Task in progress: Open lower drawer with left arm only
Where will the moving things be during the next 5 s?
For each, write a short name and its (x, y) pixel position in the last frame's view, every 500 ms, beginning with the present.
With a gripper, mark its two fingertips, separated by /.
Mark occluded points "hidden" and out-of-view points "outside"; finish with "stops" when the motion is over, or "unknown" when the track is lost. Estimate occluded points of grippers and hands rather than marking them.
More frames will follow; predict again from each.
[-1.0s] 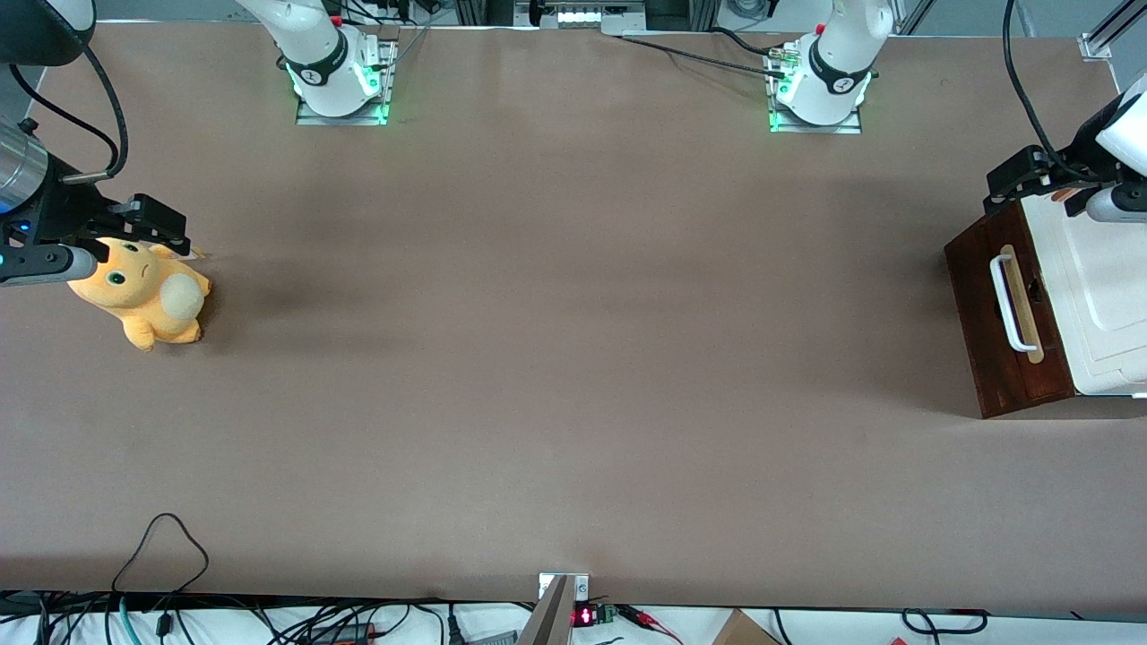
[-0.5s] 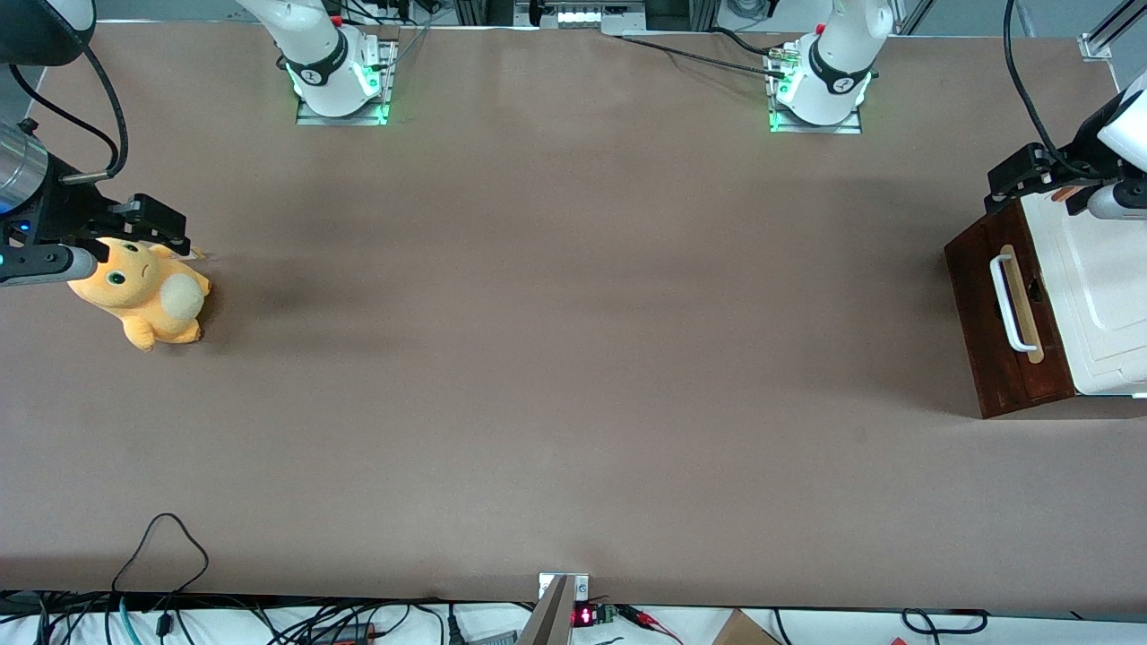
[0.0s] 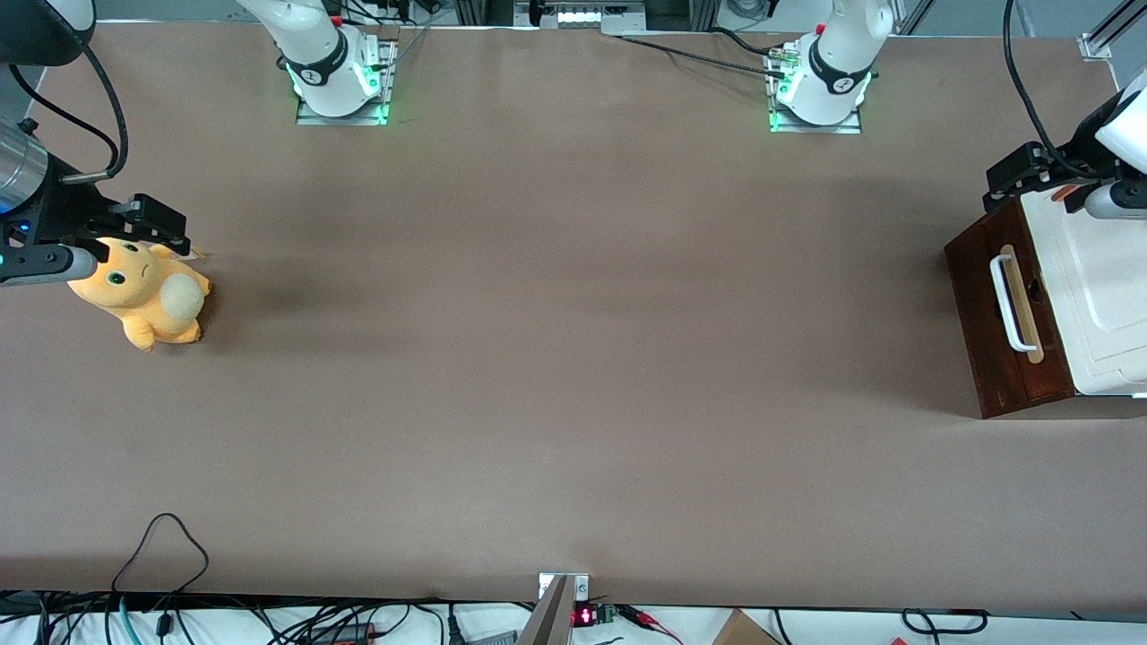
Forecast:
gripper: (988, 205)/(1065, 206) (985, 202)/(1060, 203) (1020, 215)/(1109, 208) (989, 240)/(1067, 227) (980, 255)/(1038, 245) (1003, 277)/(1065, 271) (974, 285)/(1024, 280) (981, 291)/(1024, 286) (984, 290)/(1021, 281) (998, 289)/(1028, 282) (1013, 290)/(1033, 285)

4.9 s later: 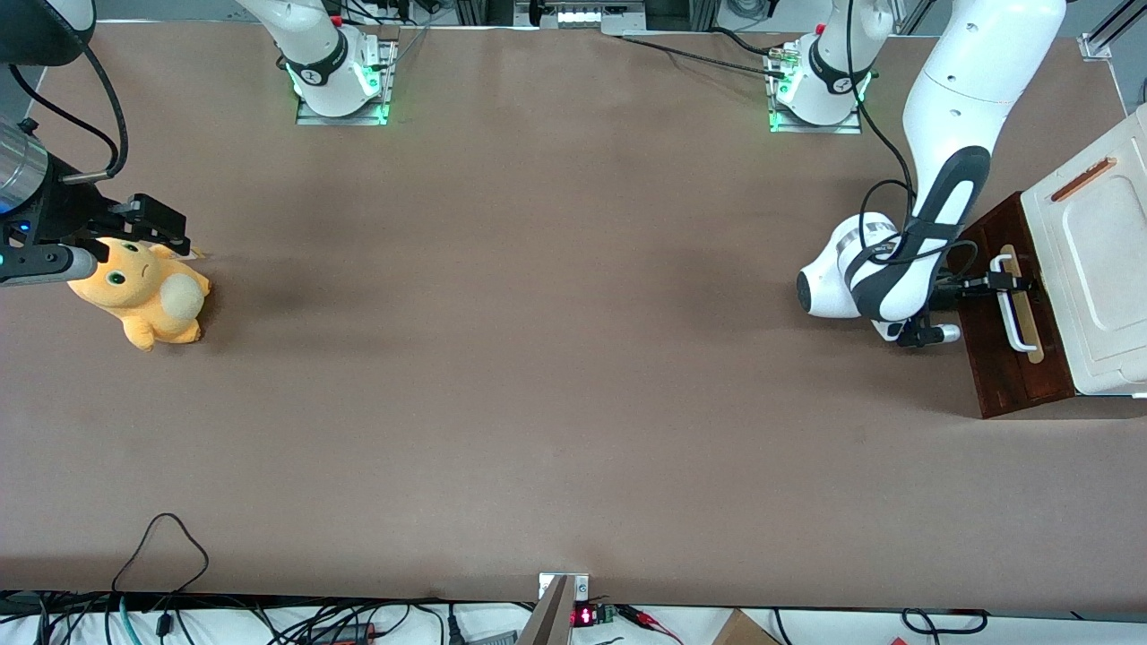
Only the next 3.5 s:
wooden drawer with bar handle: (1075, 305) (1075, 305) (1054, 305) (1029, 306) (1013, 307) (1002, 307) (992, 308) (991, 308)
gripper: (1009, 289)/(1030, 284) (1017, 292)/(1027, 290) (1015, 293)/(1020, 292) (976, 297)/(980, 296) (939, 301)/(942, 300) (917, 309)/(934, 304) (875, 297)/(930, 279) (899, 243)/(971, 235)

